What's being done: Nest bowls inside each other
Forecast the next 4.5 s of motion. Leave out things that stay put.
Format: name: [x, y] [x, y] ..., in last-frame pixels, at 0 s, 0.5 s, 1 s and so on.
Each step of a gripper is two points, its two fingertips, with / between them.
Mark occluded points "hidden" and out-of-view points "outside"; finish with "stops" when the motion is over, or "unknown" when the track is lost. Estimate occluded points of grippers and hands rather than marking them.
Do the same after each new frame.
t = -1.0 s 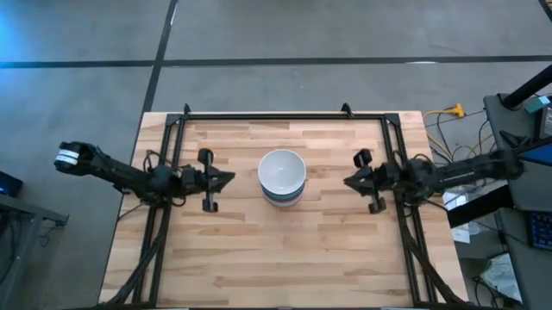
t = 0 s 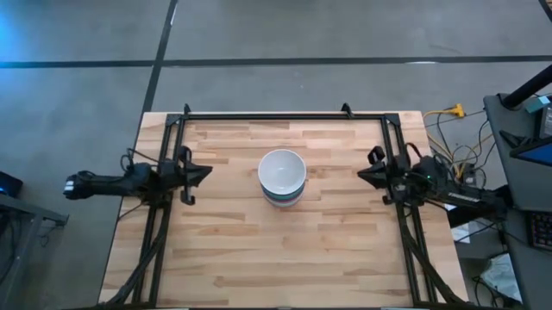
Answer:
robot's left gripper: [216, 170]/[216, 170] [222, 184]/[222, 184] [224, 192]/[224, 192] stops
robot's right gripper: [358, 174]/[357, 173] [350, 181]/[350, 180] [345, 184]/[345, 183] [342, 177]/[342, 176] [345, 181]/[345, 180] stops

